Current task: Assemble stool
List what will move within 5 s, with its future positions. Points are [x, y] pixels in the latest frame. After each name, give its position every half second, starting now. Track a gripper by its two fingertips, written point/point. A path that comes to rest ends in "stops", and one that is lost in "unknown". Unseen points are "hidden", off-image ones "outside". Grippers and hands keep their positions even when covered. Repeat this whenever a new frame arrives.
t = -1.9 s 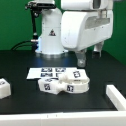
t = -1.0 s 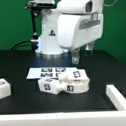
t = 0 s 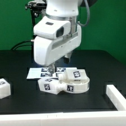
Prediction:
white stool leg: [51, 86] [51, 86] [51, 86] [47, 85] [38, 81] [31, 80] stops
gripper: [54, 72]/[65, 64] [44, 75]/[54, 66] [40, 87]/[50, 78] [42, 86]/[48, 81] [29, 81]/[35, 77] [22, 80]/[29, 76] [29, 71]/[39, 65] [42, 66]/[52, 61] [72, 69]/[78, 64] [74, 74]/[79, 68] [75, 83]/[80, 77]

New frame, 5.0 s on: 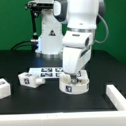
white stool leg: [75, 76] [76, 73] [79, 71] [83, 73] [87, 74] [89, 76] [88, 76] [86, 76] stops
round white stool seat: [74, 85] [75, 84] [75, 84] [75, 84] [75, 84] [74, 85] [71, 85] [70, 86] stops
gripper: [75, 83]/[80, 77] [76, 82]/[80, 78] [83, 72]/[86, 68] [91, 69]/[94, 66] [91, 79]/[96, 75] [89, 81]/[94, 76] [82, 74]/[88, 69] [79, 73]/[85, 67] [75, 76]/[80, 69] [70, 78]/[72, 71] [68, 86]/[70, 78]

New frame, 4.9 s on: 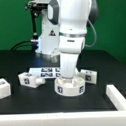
round white stool seat: [70, 86] [68, 87] [76, 94] [85, 101] [91, 103] [97, 104] [100, 105] stops
gripper: [69, 85]/[70, 77] [69, 84]/[70, 80] [77, 84]/[77, 84] [76, 87]/[76, 87] [79, 94]/[79, 94] [88, 96]/[87, 96] [92, 96]/[92, 95] [98, 92]/[91, 83] [96, 90]/[91, 80] [90, 78]/[94, 71] [92, 77]/[98, 71]

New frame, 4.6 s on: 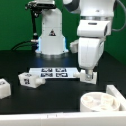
white stool leg: [86, 76] [86, 76] [86, 76] [86, 76] [86, 76] [86, 76] [84, 63] [83, 57] [82, 55] [83, 54] [88, 59]
gripper: [89, 79]/[94, 73] [95, 74]/[100, 69] [98, 69]/[103, 64] [96, 75]/[100, 68] [89, 78]/[94, 70] [90, 82]/[95, 74] [89, 75]/[92, 71] [86, 64]/[92, 60] [82, 58]/[89, 55] [81, 55]/[91, 52] [80, 58]/[91, 55]

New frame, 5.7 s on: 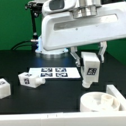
white stool leg: [90, 69] [95, 70] [96, 76] [94, 79] [98, 83] [103, 88] [104, 91] [105, 93] stops
gripper: [83, 66]/[97, 63] [92, 66]/[106, 63] [80, 71]/[95, 68] [86, 75]/[100, 72] [94, 81]/[108, 78] [95, 85]/[109, 81] [97, 89]/[111, 86] [97, 90]/[111, 87] [90, 86]/[117, 79] [92, 80]/[119, 73] [91, 77]/[117, 70]

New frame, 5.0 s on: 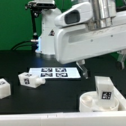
white stool leg: [105, 93] [105, 93] [105, 93] [105, 93] [104, 92] [105, 92] [107, 92] [108, 92] [109, 93] [111, 94] [111, 94]
gripper: [91, 77]/[117, 70] [93, 80]/[111, 72] [106, 91]/[109, 82] [107, 93]/[106, 85] [105, 91]/[108, 86] [100, 92]/[112, 88] [102, 91]/[117, 89] [101, 89]/[115, 89] [105, 88]/[113, 90] [101, 85]/[122, 86] [101, 82]/outside

